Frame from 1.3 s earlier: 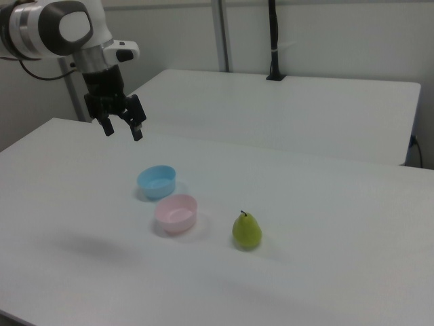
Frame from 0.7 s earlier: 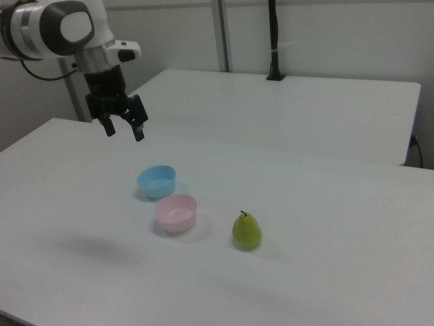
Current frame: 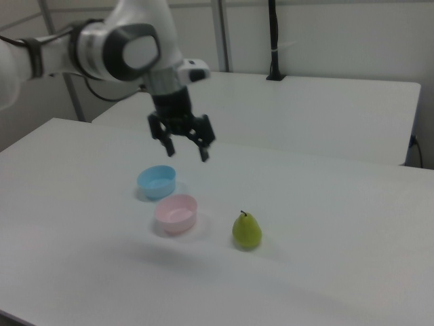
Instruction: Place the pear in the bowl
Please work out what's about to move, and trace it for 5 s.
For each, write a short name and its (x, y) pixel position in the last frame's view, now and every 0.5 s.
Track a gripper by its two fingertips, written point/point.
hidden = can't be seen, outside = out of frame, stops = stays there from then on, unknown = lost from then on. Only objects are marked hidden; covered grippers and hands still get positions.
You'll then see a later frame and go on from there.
green pear: (247, 231) (247, 231) (247, 231) (246, 228) (236, 213) (225, 198) (203, 187) (172, 181) (176, 197) (178, 208) (178, 208)
gripper: (205, 159)/(174, 155) (244, 193)/(212, 188) (262, 222)/(230, 217) (261, 233)/(236, 229) (264, 229)/(239, 226) (250, 207)/(224, 204) (208, 183)/(186, 180) (181, 184)/(160, 181) (182, 204)/(163, 201) (187, 203)/(162, 199) (174, 177)/(147, 174)

